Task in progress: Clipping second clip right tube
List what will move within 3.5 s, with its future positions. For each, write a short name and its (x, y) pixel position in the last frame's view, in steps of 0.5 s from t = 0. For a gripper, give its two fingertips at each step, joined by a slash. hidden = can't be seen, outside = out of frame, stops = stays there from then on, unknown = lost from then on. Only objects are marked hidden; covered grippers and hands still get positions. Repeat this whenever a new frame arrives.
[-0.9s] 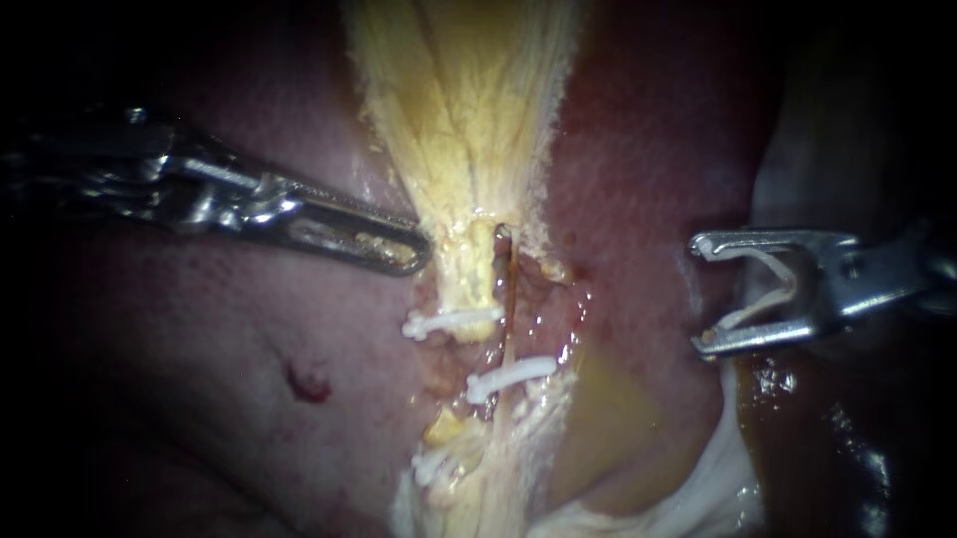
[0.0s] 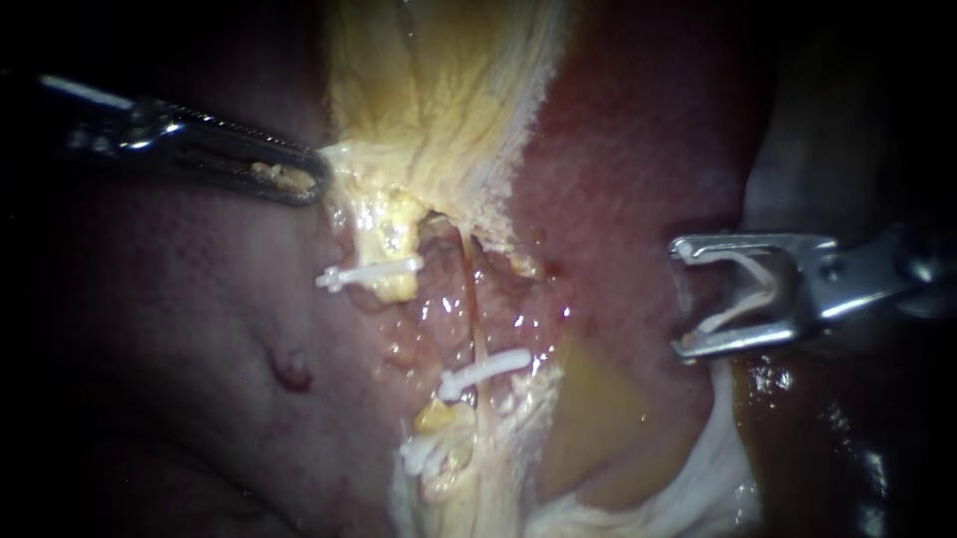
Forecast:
white surgical clip: (731, 290) (622, 344) (558, 332) (515, 344) (493, 369) (485, 391) (488, 392) (492, 379)
closed white clip: (484, 371) (486, 371) (486, 371) (487, 372) (486, 379) (482, 396) (484, 402) (491, 401)
right gripper: (671, 247)/(677, 354) (567, 306)/(571, 400) (514, 299)/(511, 383) (477, 315)/(465, 396) (444, 345)/(451, 421) (434, 372)/(451, 451) (434, 383)/(451, 452) (434, 378)/(442, 411)

